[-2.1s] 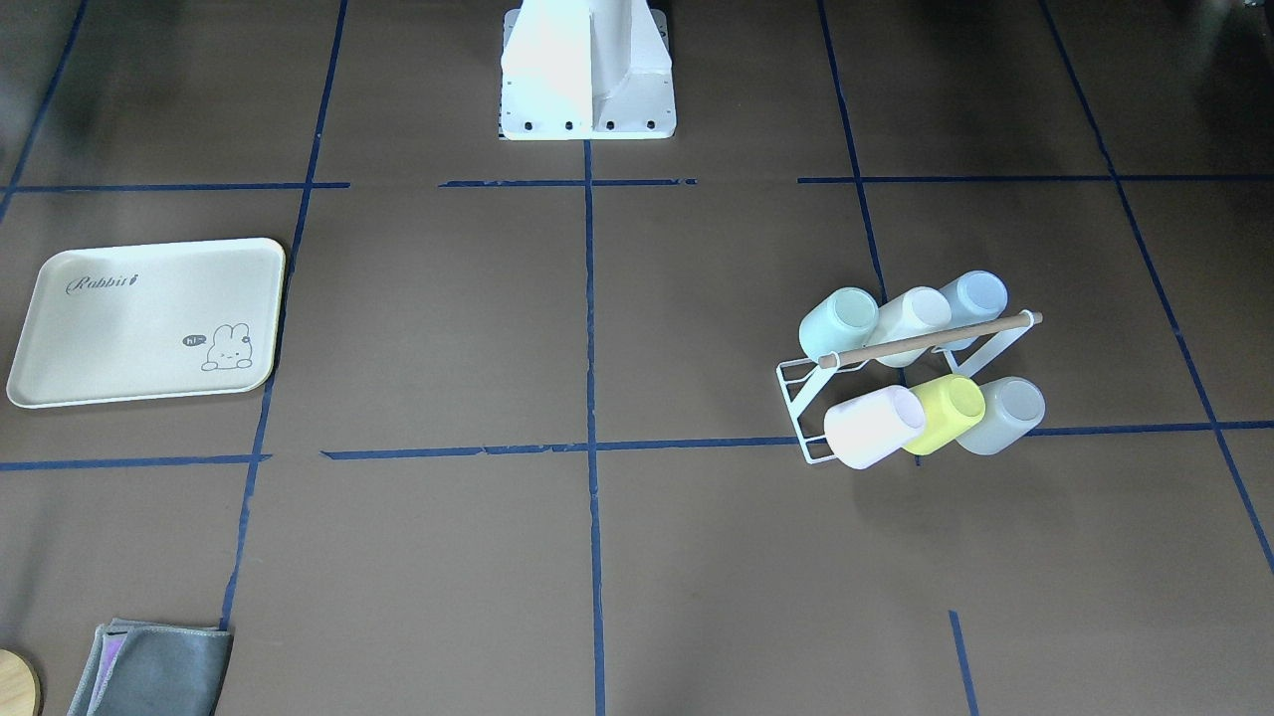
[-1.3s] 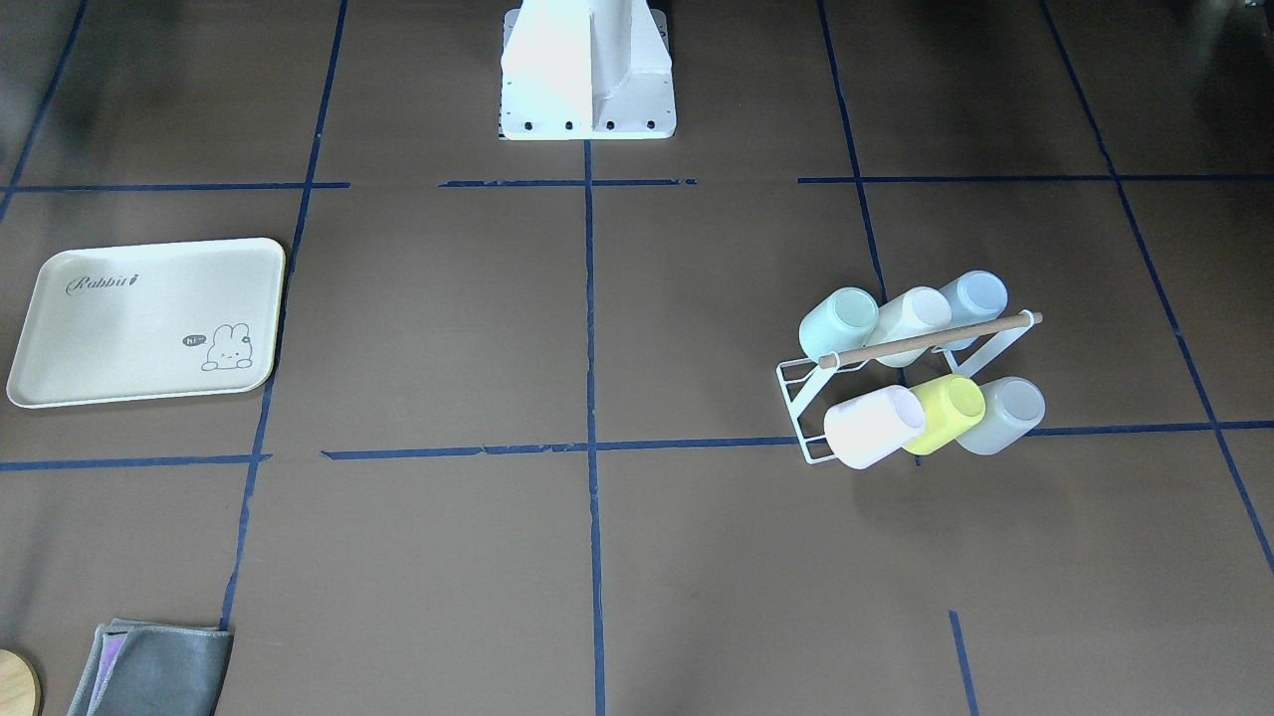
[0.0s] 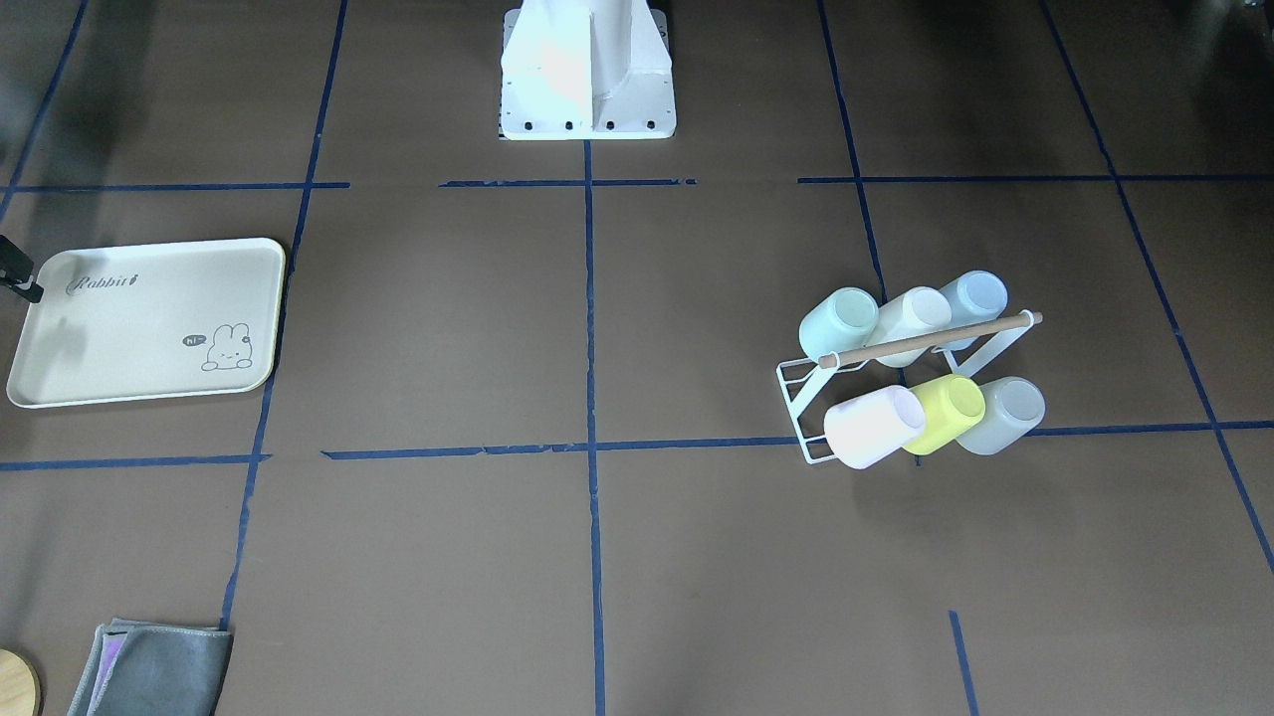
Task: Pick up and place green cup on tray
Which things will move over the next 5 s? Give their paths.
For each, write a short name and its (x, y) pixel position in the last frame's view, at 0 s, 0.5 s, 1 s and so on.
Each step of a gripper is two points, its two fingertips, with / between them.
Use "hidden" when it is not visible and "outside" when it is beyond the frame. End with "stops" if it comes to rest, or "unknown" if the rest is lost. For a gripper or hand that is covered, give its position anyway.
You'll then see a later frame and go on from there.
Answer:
white rabbit tray: (149, 322) (149, 322) (149, 322) (149, 322) (160, 323) (189, 326) (218, 328) (286, 333) (424, 335) (520, 322) (576, 313)
robot's right gripper: (41, 298)/outside (52, 312)/(7, 317) (51, 314)/(15, 318) (52, 315)/(24, 319) (57, 322)/(35, 325) (51, 324)/(48, 324) (77, 325)/(74, 326) (142, 332)/(139, 332) (298, 329)/(295, 330) (422, 309)/(419, 309) (472, 298)/(470, 298)

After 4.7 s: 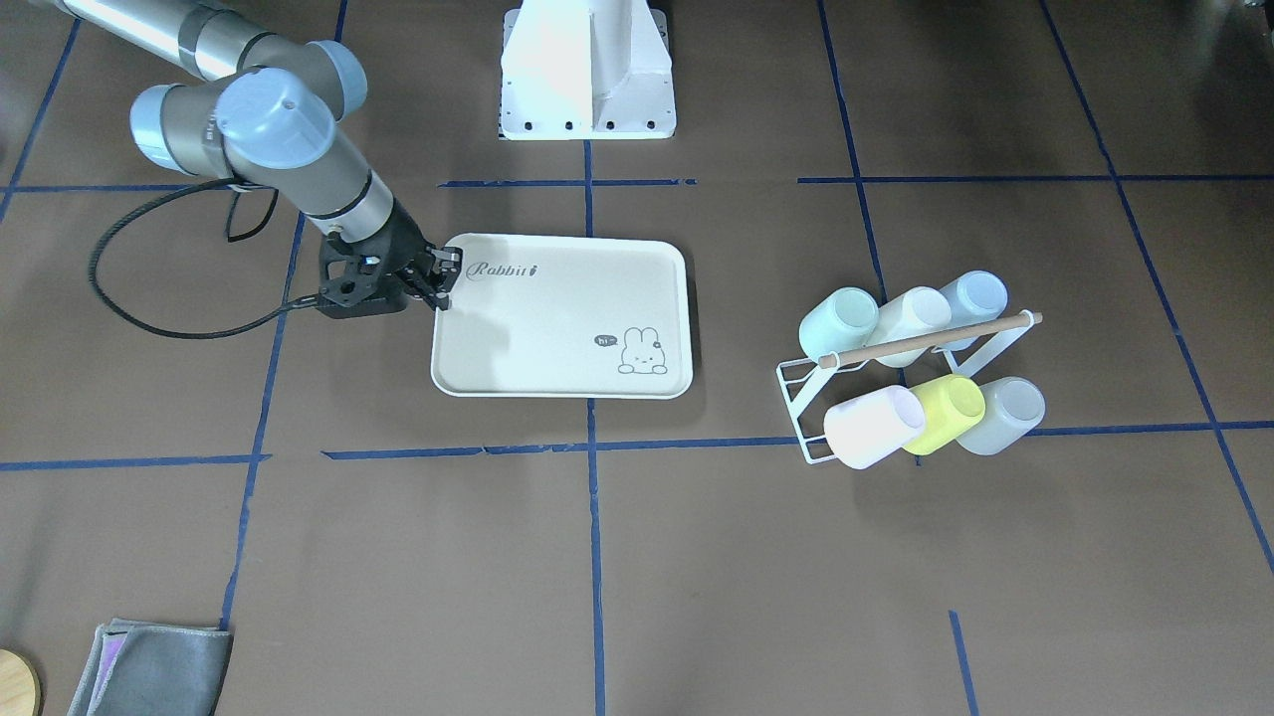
robot's right gripper: (452, 303)/(449, 303) (477, 296)/(474, 297) (473, 296)/(470, 297) (473, 297)/(467, 298) (470, 310)/(422, 312) (345, 327)/(267, 334) (84, 310)/outside outside outside stops

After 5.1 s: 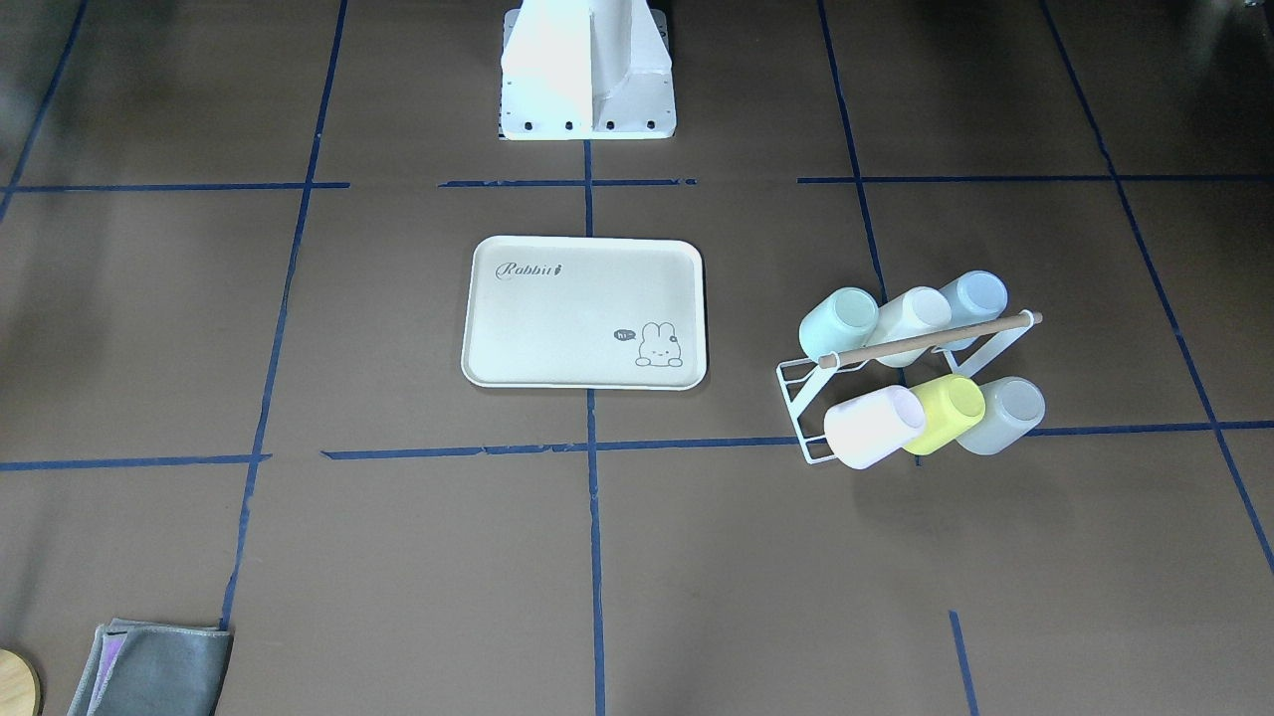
robot's left gripper: outside outside/(1229, 276) outside/(1172, 295) (1205, 331)/(1112, 279) (1094, 272)/(1058, 230) (1024, 246)/(1037, 200) (948, 250)/(976, 203) (877, 280)/(910, 236) (850, 310)/(887, 266) (840, 326)/(876, 283) (836, 332)/(873, 289)

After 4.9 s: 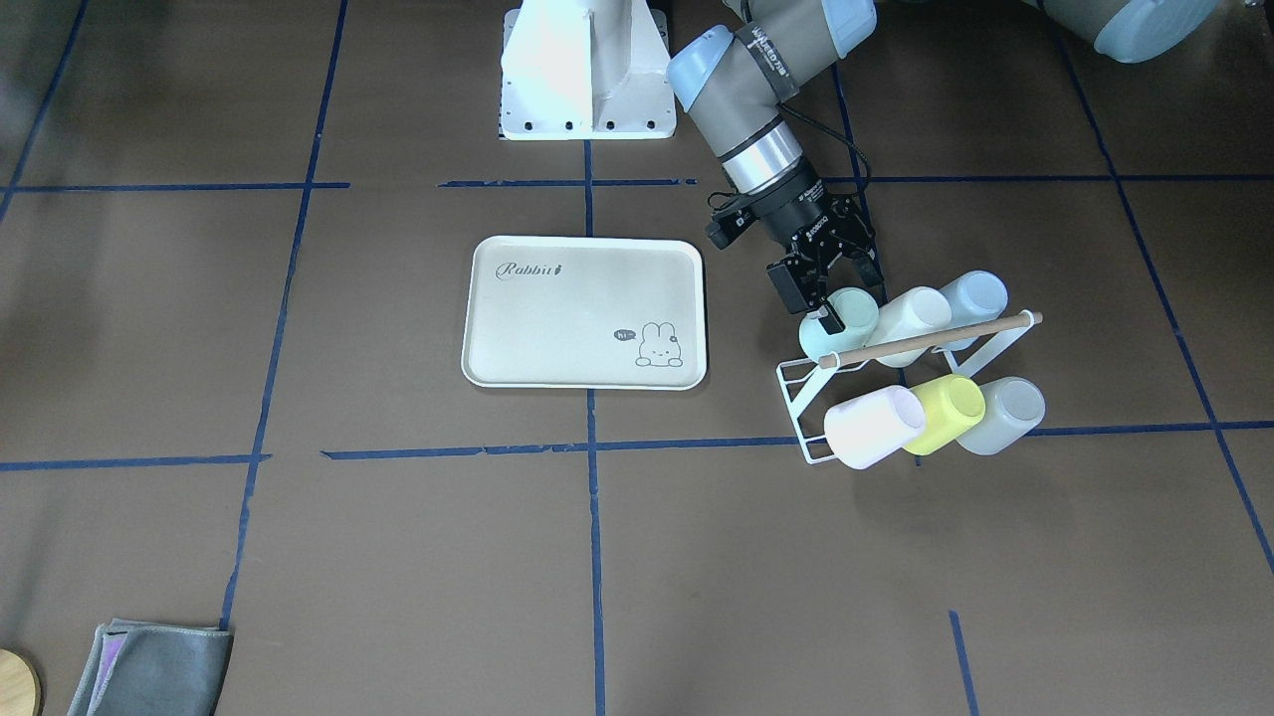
pale green cup: (838, 324) (839, 325) (840, 326) (841, 327) (842, 327) (844, 328) (853, 317) (869, 291) (874, 248) (830, 218) (767, 221)
robot's left gripper: (839, 331)/(875, 287) (829, 342)/(866, 299) (818, 355)/(855, 312) (817, 362)/(854, 320) (819, 365)/(855, 323) (826, 363)/(852, 333) (830, 356)/(858, 326) (843, 330)/(873, 302) (849, 283)/(873, 261) (822, 253)/(809, 235) (762, 229)/(721, 211)

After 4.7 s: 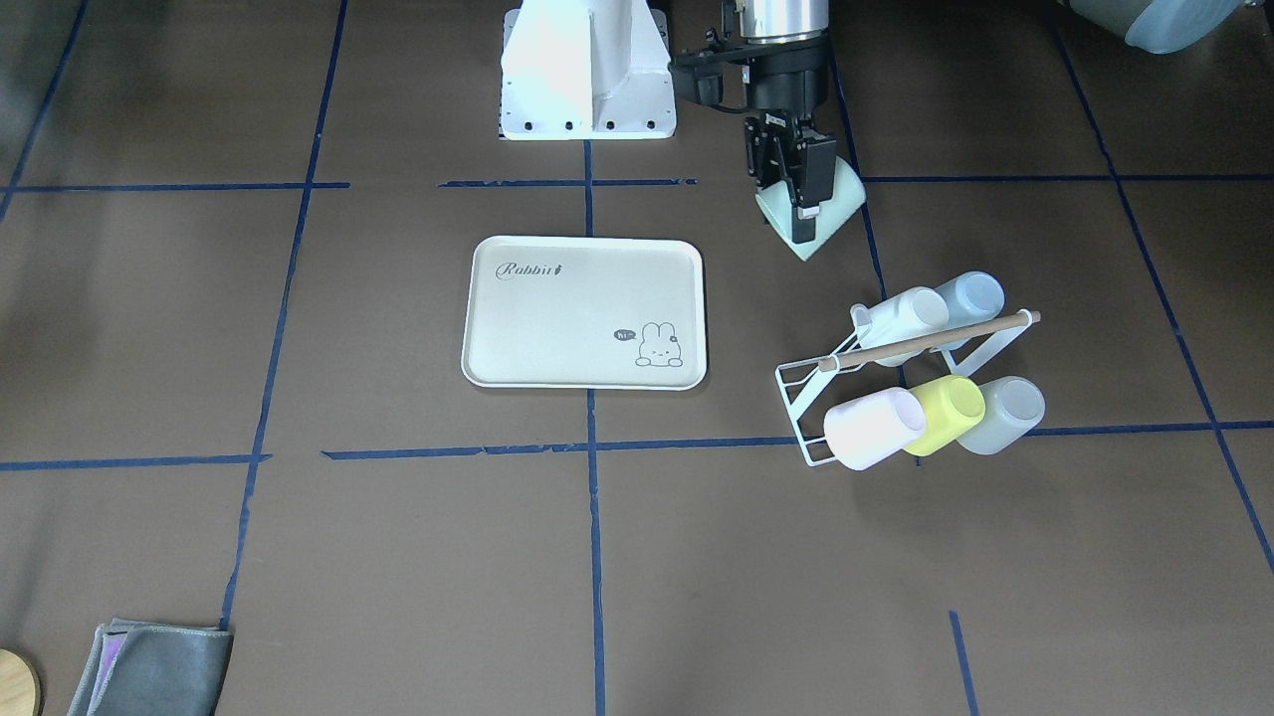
pale green cup: (810, 205) (733, 233) (656, 262) (614, 289) (583, 314) (551, 340) stops
robot's left gripper: (794, 240)/(764, 222) (735, 229)/(689, 209) (658, 291)/(610, 264) (617, 333)/(572, 299) (607, 335)/(559, 295) (613, 340)/(566, 299) (610, 334)/(560, 290) (638, 336)/(585, 285) (728, 335)/(672, 280) (866, 329)/(800, 267) (1090, 350)/(1012, 288)

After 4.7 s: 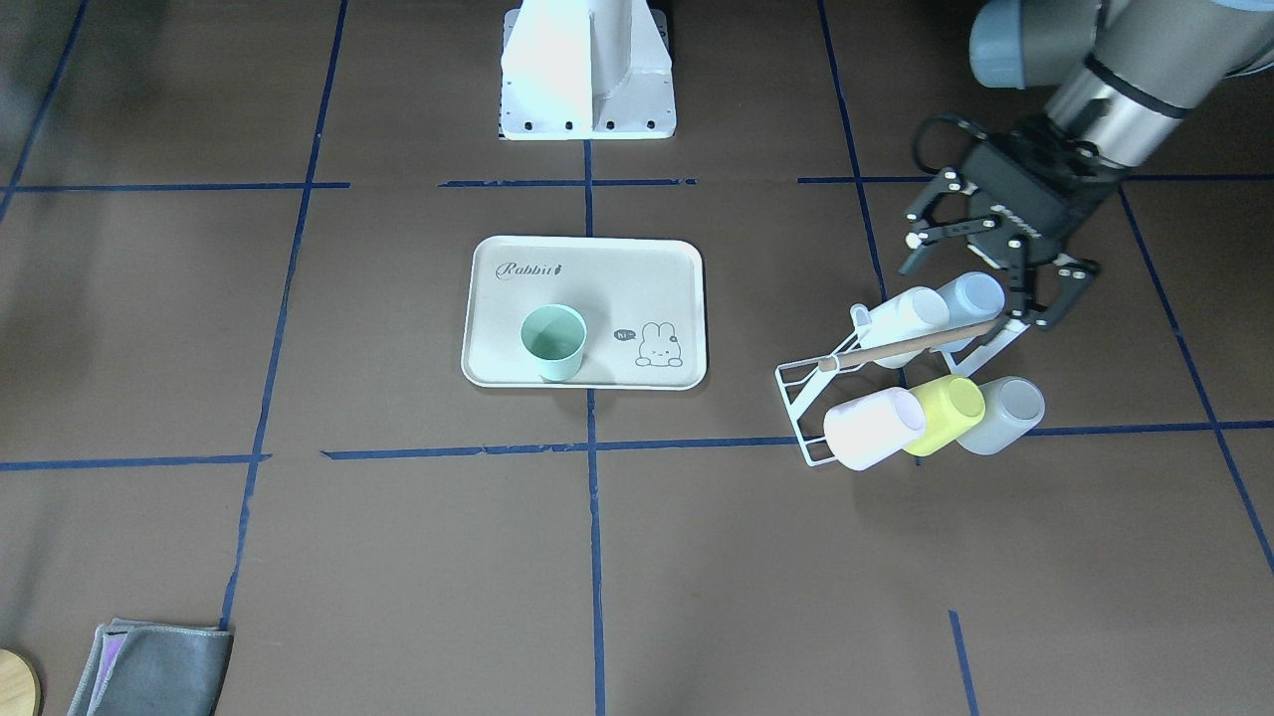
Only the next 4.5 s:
robot's left gripper: (965, 338)/(895, 275) (1201, 343)/(1112, 286) outside outside outside outside stops

